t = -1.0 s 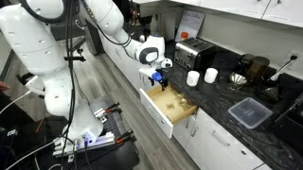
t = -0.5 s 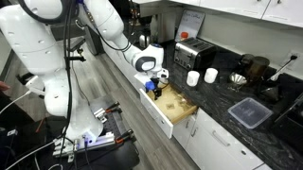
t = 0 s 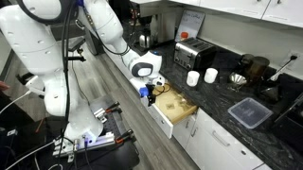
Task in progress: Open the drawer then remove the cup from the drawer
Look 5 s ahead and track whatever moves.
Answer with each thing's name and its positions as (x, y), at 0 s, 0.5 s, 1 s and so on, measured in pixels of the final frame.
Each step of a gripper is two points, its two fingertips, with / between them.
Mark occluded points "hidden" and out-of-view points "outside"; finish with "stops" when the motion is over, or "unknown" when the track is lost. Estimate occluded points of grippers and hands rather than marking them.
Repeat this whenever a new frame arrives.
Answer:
wooden drawer with white front: (168, 107) (168, 107) (168, 107) (168, 107) (172, 105) (176, 102) (180, 100) (183, 98) (185, 96) stops
gripper: (150, 105)/(143, 98) (146, 111)/(139, 102) (148, 114)/(141, 106) (154, 114)/(146, 108) (161, 111)/(152, 106) (167, 106)/(158, 102) (172, 102)/(162, 99) (177, 99)/(168, 97) (181, 97)/(172, 95) (180, 97)/(171, 94) (173, 93)/(164, 91)

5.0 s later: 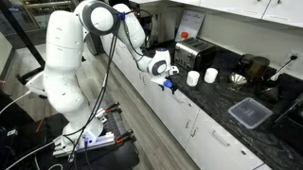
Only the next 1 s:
gripper: (173, 93)/(164, 91) (171, 86)/(161, 83) (177, 75)/(166, 73)

